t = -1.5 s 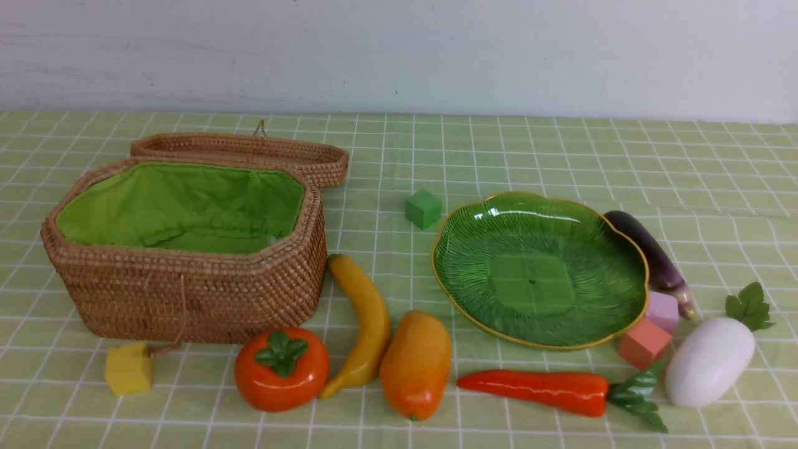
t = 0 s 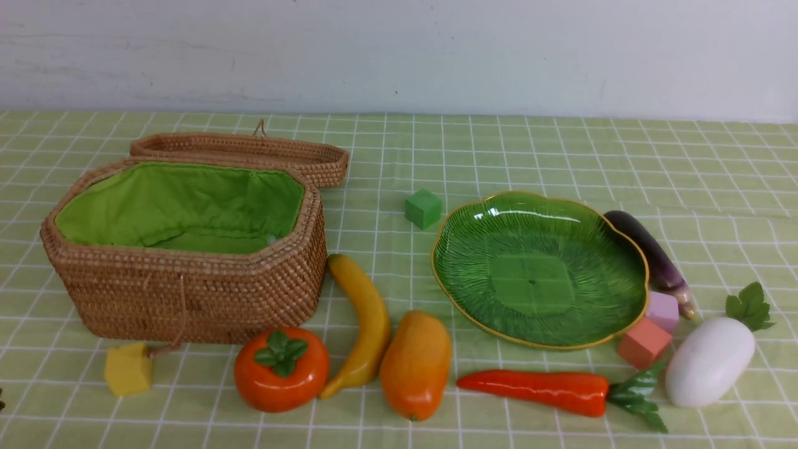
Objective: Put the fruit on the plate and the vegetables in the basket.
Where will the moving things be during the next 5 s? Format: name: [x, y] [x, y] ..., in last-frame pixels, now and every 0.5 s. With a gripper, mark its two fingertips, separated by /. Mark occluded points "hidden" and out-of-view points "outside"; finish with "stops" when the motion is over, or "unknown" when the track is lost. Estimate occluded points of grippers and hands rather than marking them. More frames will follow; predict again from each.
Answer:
robot's left gripper: outside [30, 395]/[30, 395] [140, 391]/[140, 391] [249, 396]/[271, 394] [218, 374]/[278, 358] [230, 386]/[287, 370] [239, 385]/[282, 372] [235, 389]/[235, 389] [214, 386]/[248, 381] [234, 382]/[297, 373] [260, 400]/[293, 394]

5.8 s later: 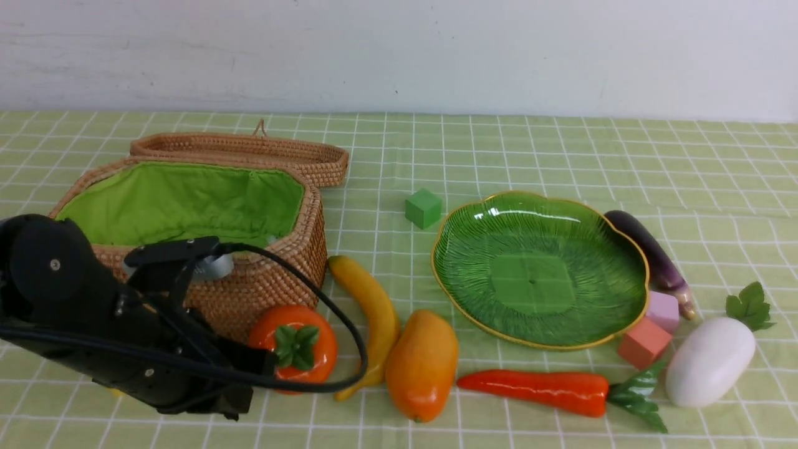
orange persimmon: [292, 349] [288, 352] [284, 354] [283, 355] [289, 352] [301, 347] [307, 345] [308, 347] [311, 349] [314, 356] [313, 368]
robot's left gripper: [244, 404]/[248, 404] [220, 356]/[285, 359] [231, 345]/[291, 354] [238, 349]/[295, 358] [242, 351]/[295, 363] [253, 356]/[301, 366] [271, 351]/[321, 357] [264, 329]/[317, 331] [271, 345]/[315, 346] [280, 357]/[311, 358] [259, 384]/[259, 384]

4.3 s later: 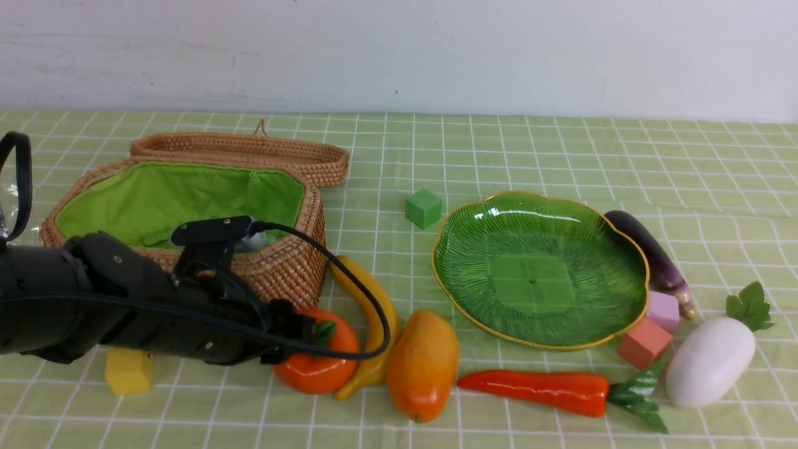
orange persimmon: [314, 352] [313, 363] [311, 369] [308, 368] [309, 369] [304, 367] [295, 362] [366, 309] [458, 257] [539, 256] [559, 268]
robot's left gripper: [281, 350]/[313, 351] [261, 363]/[286, 365] [250, 381]/[250, 381] [309, 411]/[318, 422] [314, 362]/[346, 431] [302, 361]/[323, 403] [281, 371]/[306, 403] [274, 344]/[305, 376] [461, 243]/[492, 273] [528, 259]/[552, 284] [507, 223]/[551, 264]

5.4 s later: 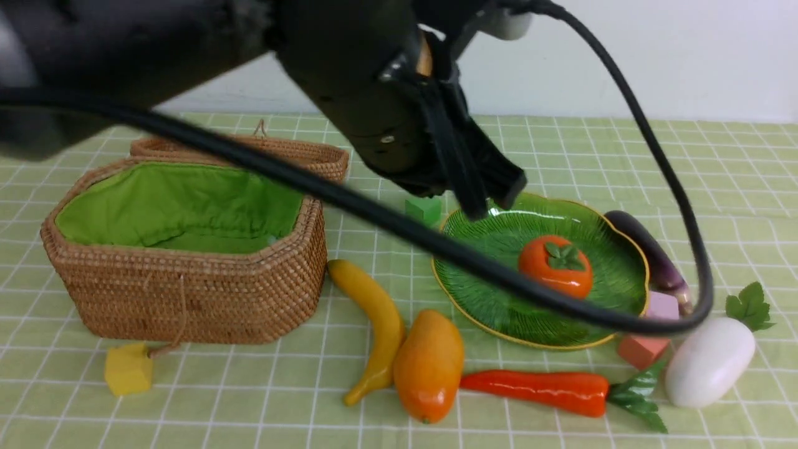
orange mango: [429, 365] [429, 365] [429, 365] [429, 365] [429, 365] [429, 364] [430, 362] [443, 339] [465, 300] [487, 262] [490, 242]
robot's left gripper: [441, 177]/[441, 177] [245, 341]/[245, 341] [276, 414]/[276, 414] [402, 355]/[432, 367] [414, 340]/[472, 364] [419, 342]/[471, 367] [418, 343]/[471, 369] [423, 339]/[477, 367] [410, 324]/[464, 352] [478, 222]/[534, 250] [478, 213]/[531, 235]

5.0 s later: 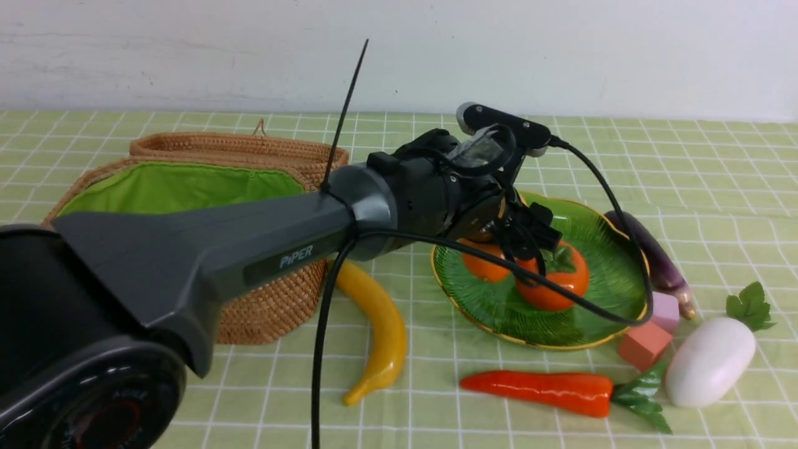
yellow banana: [380, 332] [380, 332] [380, 332] [380, 332] [380, 332] [394, 328] [481, 318] [569, 307] [593, 305] [550, 312] [544, 309]
robot's left gripper: [478, 213]/[531, 235] [468, 193]/[518, 214] [401, 322]/[401, 322] [364, 332]/[411, 349] [364, 350]/[405, 368] [363, 345]/[394, 358] [451, 261]/[478, 288] [539, 314]/[527, 346] [539, 302]/[528, 336] [541, 284]/[530, 338] [493, 217]/[499, 224]

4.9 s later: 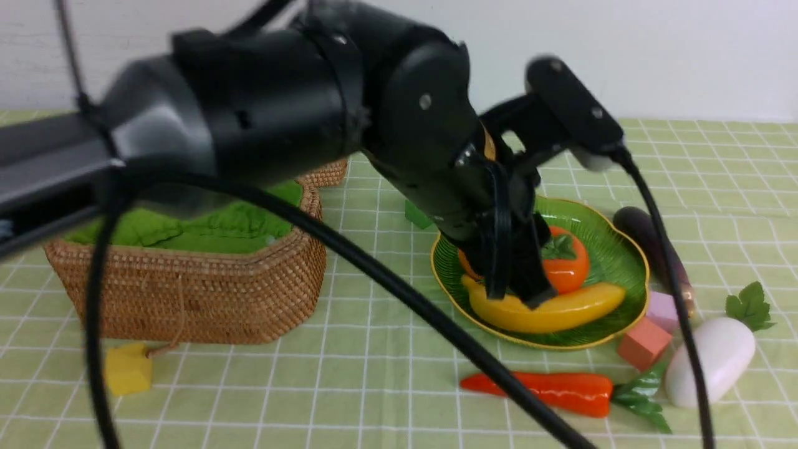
carrot with green leaves: [565, 394] [565, 394] [565, 394] [565, 394] [566, 396] [567, 397] [559, 404] [279, 135] [237, 215] [212, 263] [212, 263]
robot's left gripper: [509, 235]/[526, 262] [308, 285]/[308, 285] [107, 416]/[107, 416] [104, 414]/[104, 414] [103, 419]/[103, 419] [103, 420]/[103, 420] [101, 432]/[101, 432] outside outside outside outside
robot's right gripper: outside [761, 328]/[773, 319] [594, 425]/[604, 399] [557, 413]/[563, 362] [560, 421]/[563, 371] [555, 432]/[557, 384] [538, 431]/[544, 398] [248, 153]/[275, 121] [184, 162]/[215, 126] [257, 172]/[291, 139] [528, 119]/[530, 118]

